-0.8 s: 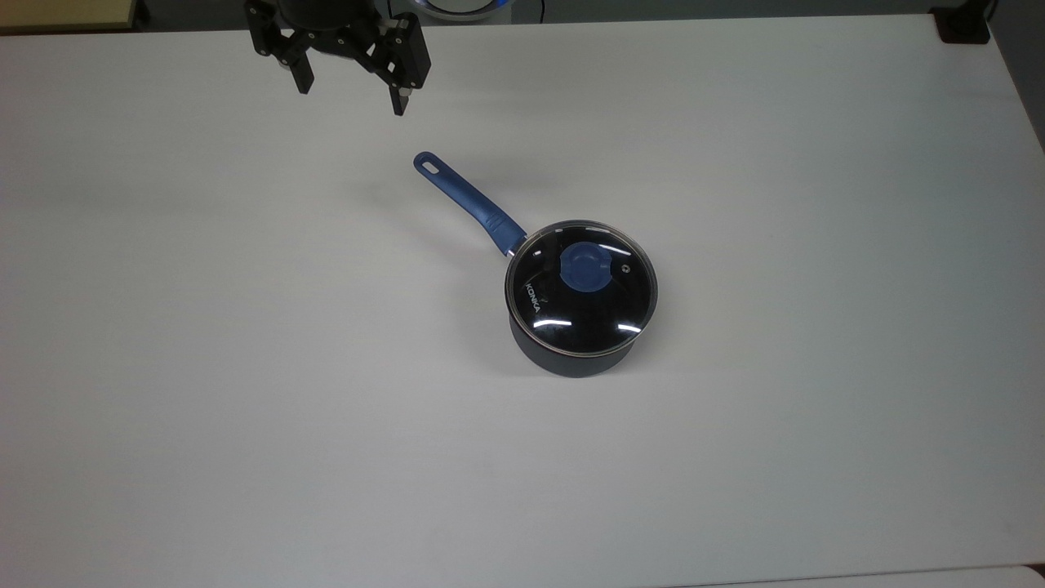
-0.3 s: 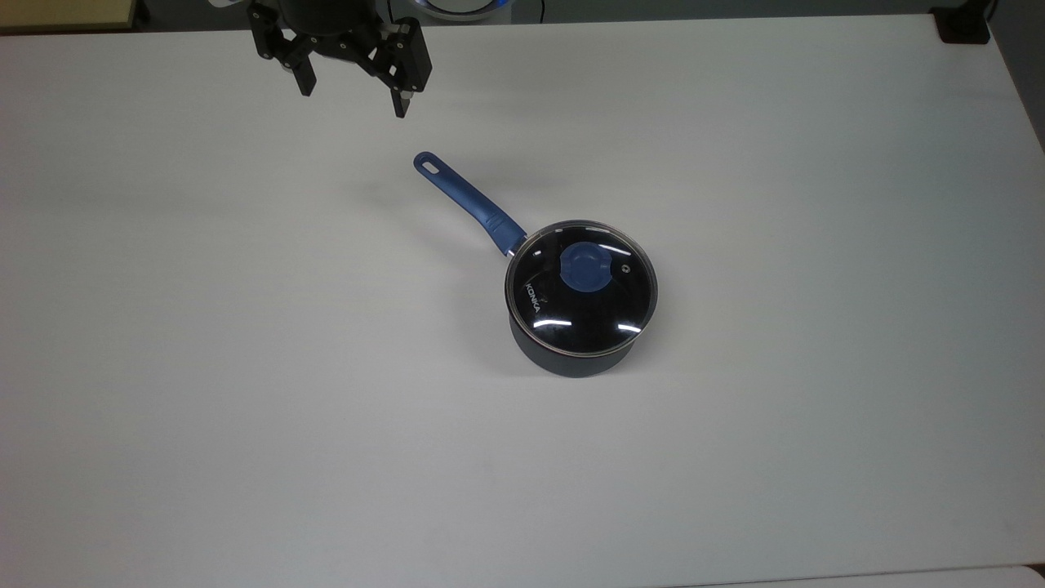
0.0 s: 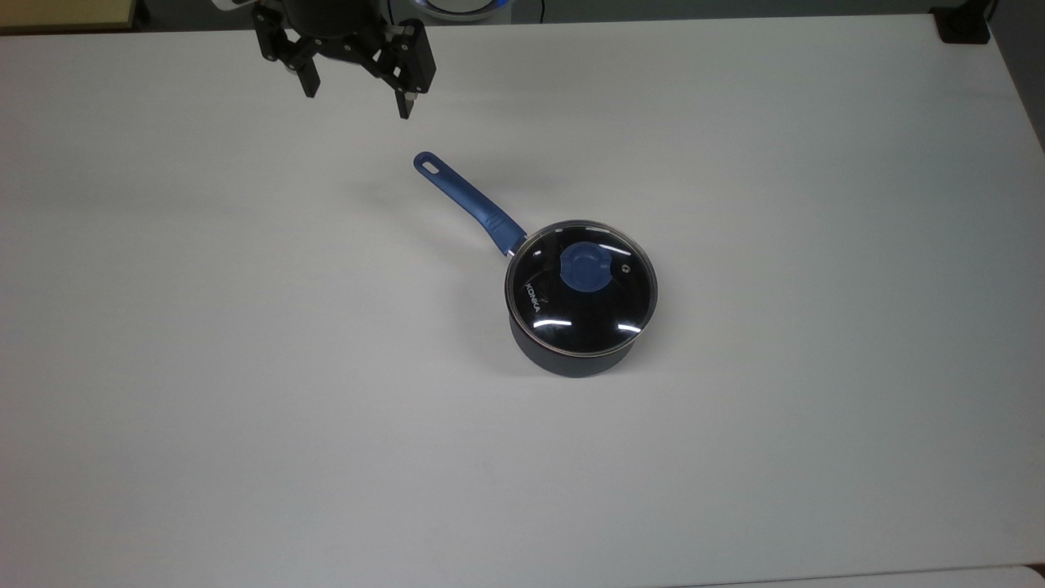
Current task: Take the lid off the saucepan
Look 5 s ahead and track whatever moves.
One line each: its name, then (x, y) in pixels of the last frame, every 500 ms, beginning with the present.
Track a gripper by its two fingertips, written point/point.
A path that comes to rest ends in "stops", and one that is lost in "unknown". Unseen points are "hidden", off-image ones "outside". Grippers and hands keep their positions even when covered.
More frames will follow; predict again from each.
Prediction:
glass lid with blue knob: (581, 287) (581, 287) (581, 287) (581, 287) (580, 288) (578, 289) (547, 281) (381, 275) (318, 282) (302, 290) (304, 294)
black two-finger gripper: (312, 95)/(405, 118) (391, 168)/(483, 181) (491, 229)/(578, 237) (543, 260)/(627, 265) (551, 266)/(624, 271) (554, 269)/(617, 274) (518, 256)/(586, 264) (350, 249)/(406, 263) (286, 261)/(337, 275) (267, 273)/(322, 286) (263, 259)/(334, 273)

